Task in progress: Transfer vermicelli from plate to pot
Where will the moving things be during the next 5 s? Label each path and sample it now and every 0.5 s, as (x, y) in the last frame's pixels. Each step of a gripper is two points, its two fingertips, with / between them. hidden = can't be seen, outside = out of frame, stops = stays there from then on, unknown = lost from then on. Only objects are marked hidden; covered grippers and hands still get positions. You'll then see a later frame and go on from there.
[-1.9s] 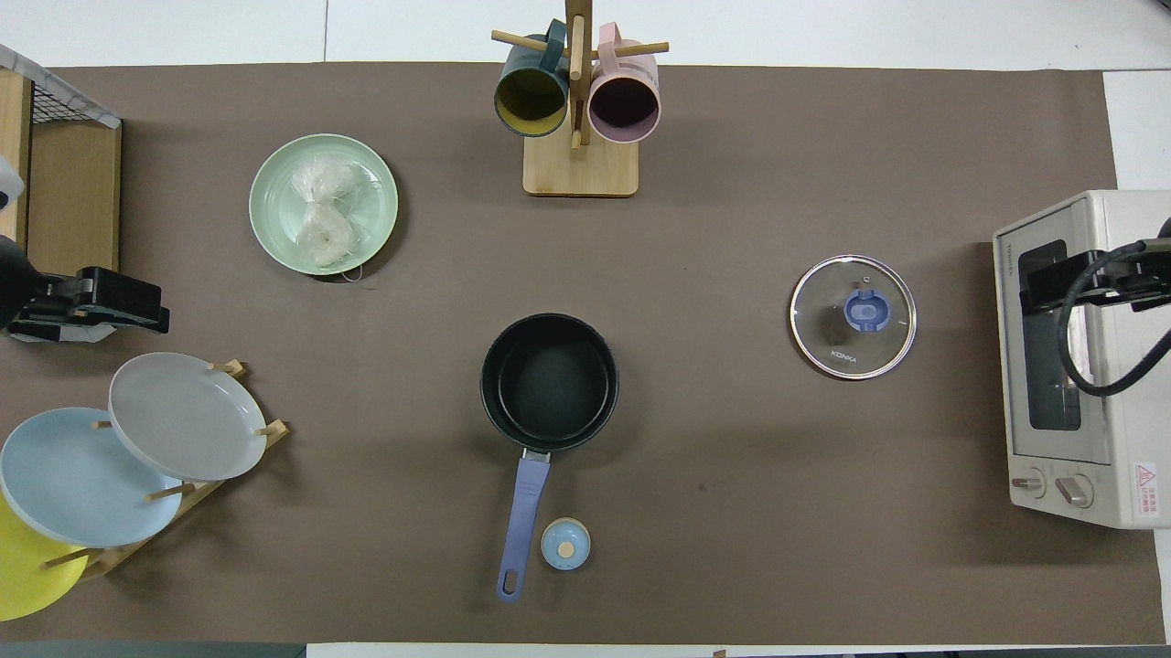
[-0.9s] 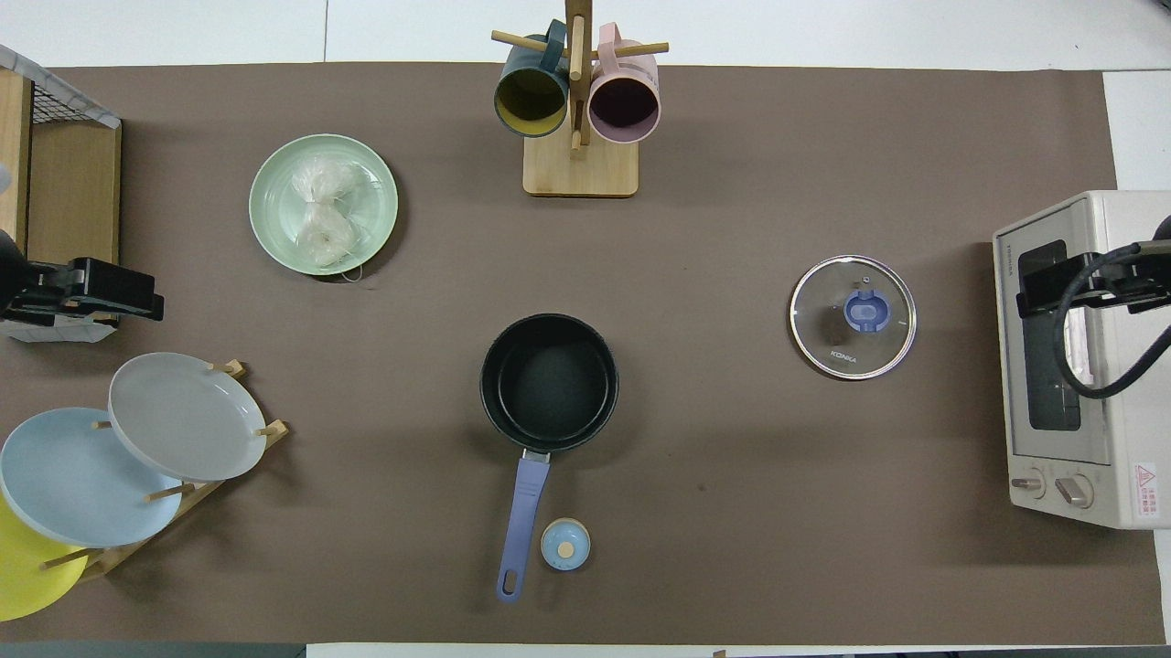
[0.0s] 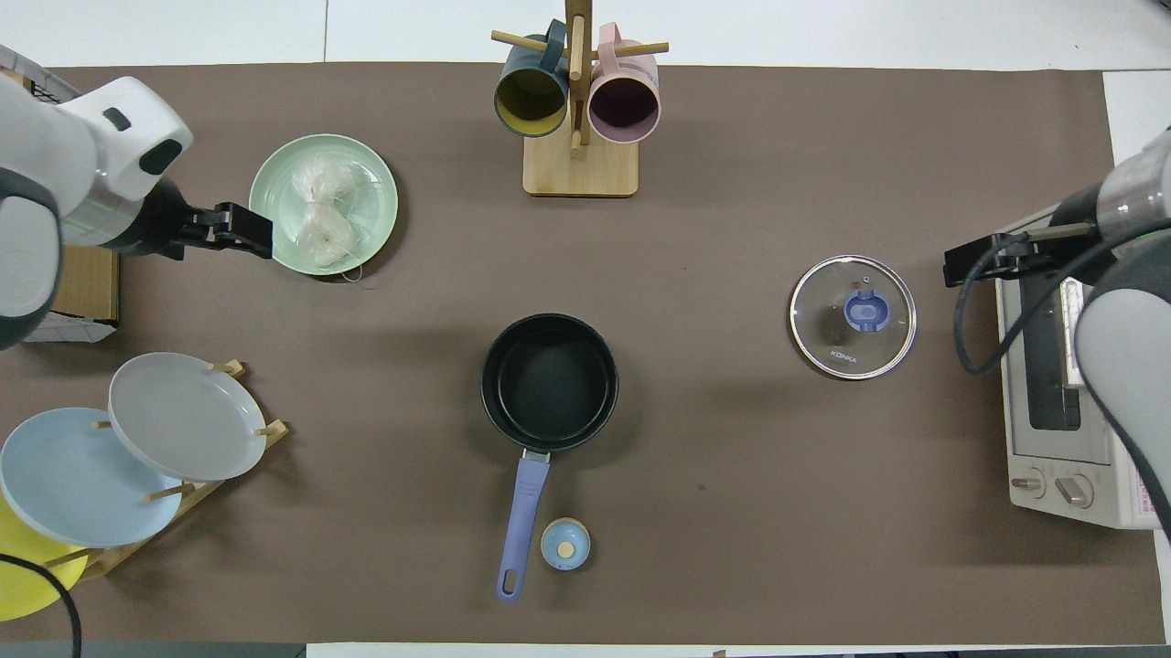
white vermicelli bundle: (326, 208) (326, 208) (326, 208) (326, 208) (328, 210) (318, 220) (491, 346) (564, 417) (551, 398) (547, 390) (544, 385)
glass lid with blue knob: (853, 316) (853, 316) (853, 316) (853, 316) (853, 316) (850, 318) (849, 318) (848, 295) (816, 290) (799, 285) (673, 319)
robot's left gripper: (262, 245)/(179, 247) (343, 225)/(275, 221) (354, 217)/(291, 214) (355, 221)/(296, 215) (337, 217)/(318, 215) (312, 208)/(296, 209) (469, 329)/(450, 332) (582, 429)/(565, 430) (545, 391)/(529, 392) (558, 382)/(530, 383) (490, 337)/(413, 344)
robot's right gripper: (1040, 266)/(949, 275) (961, 266)/(884, 278) (903, 281)/(835, 296) (887, 289)/(824, 306) (890, 290)/(829, 305) (882, 296)/(829, 309) (876, 299)/(834, 309) (883, 270)/(836, 284) (854, 262)/(803, 277) (826, 257)/(775, 270) (720, 292)/(664, 303)

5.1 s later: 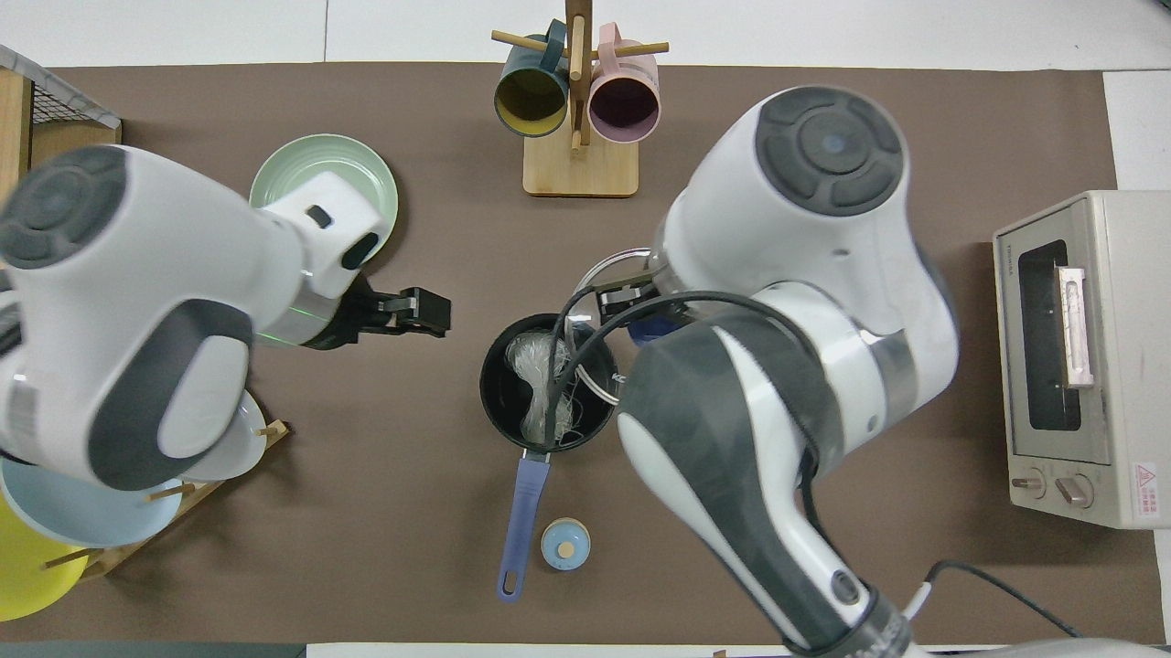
glass lid with blue knob: (644, 327) (595, 342) hidden hidden hidden hidden hidden hidden hidden hidden hidden
robot's left gripper: (451, 326)/(372, 333) (260, 287)/(173, 294) (202, 295)/(113, 298) (186, 313)/(88, 314) (189, 319)/(88, 319) (202, 317)/(103, 320) (198, 313)/(99, 319) (194, 309)/(94, 315) (187, 309)/(86, 315) stops
robot's right gripper: (688, 303)/(632, 313) (558, 358)/(506, 370) (576, 346)/(526, 355) (575, 367)/(525, 374) (577, 373)/(527, 380) (571, 373)/(522, 379) (568, 371)/(518, 376) (565, 370)/(515, 376) (558, 373)/(508, 381) (566, 367)/(516, 375) (573, 364)/(523, 371)

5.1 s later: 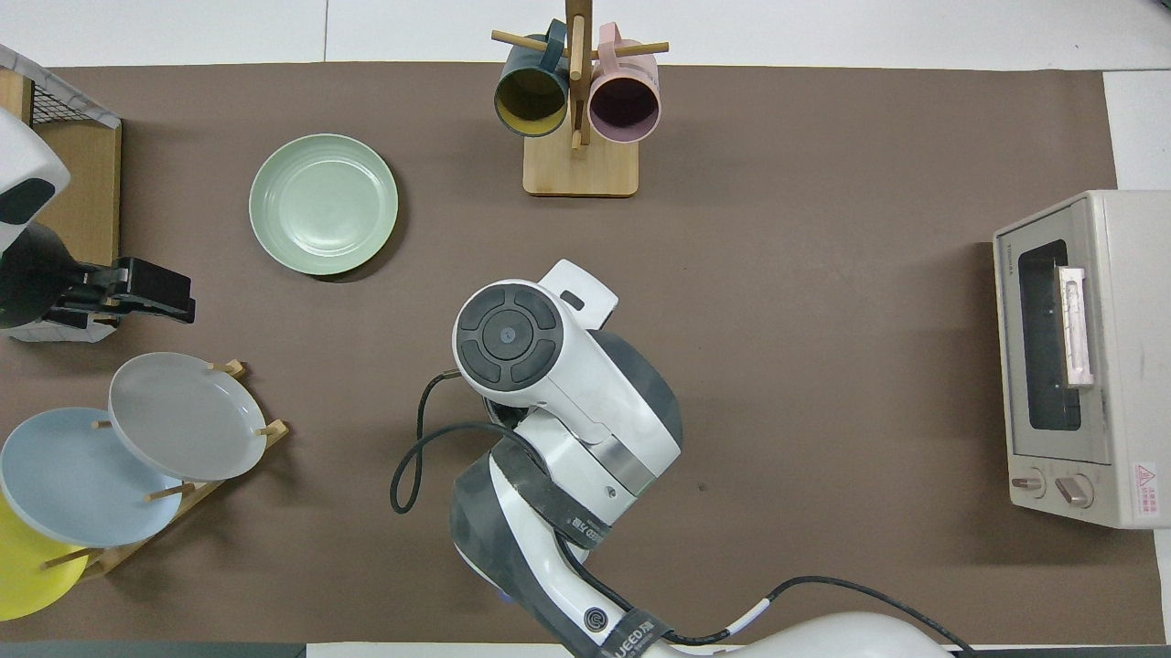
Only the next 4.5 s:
robot's right gripper: (573, 364)/(523, 371) (593, 345)/(519, 353) (764, 274)/(672, 279) (1061, 300)/(950, 301) (1057, 313)/(951, 311) (1087, 307)/(980, 302) (1113, 303)/(1008, 303) (1123, 303)/(1017, 302) (1131, 306)/(1025, 305) (1139, 302)/(1035, 305)

